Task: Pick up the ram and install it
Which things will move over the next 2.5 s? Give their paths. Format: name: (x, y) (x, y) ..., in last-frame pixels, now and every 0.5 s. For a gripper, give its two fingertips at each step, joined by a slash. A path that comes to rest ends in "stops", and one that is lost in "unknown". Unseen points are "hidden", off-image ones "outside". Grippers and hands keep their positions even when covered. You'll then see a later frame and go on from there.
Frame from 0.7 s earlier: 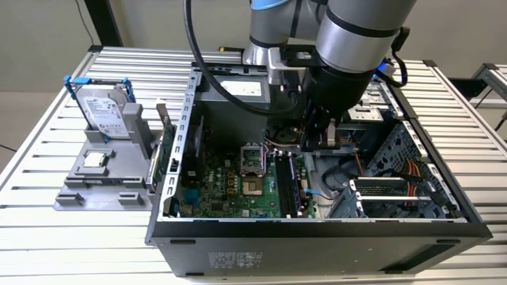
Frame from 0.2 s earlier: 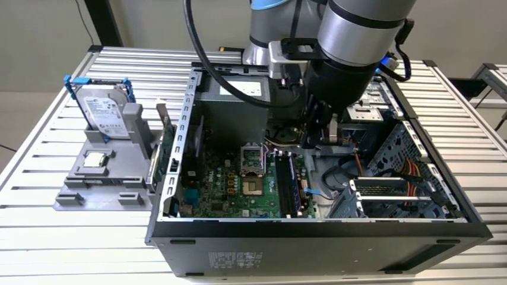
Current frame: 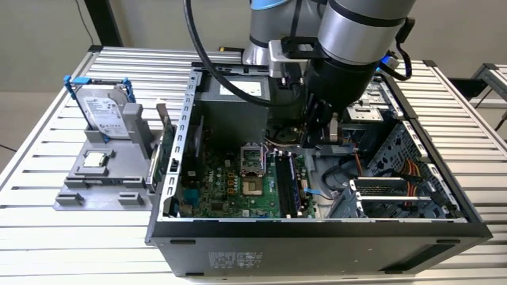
gripper: (308, 145)/(308, 145) (309, 142)/(309, 142) (309, 140)/(309, 140) (310, 137)/(310, 137) stops

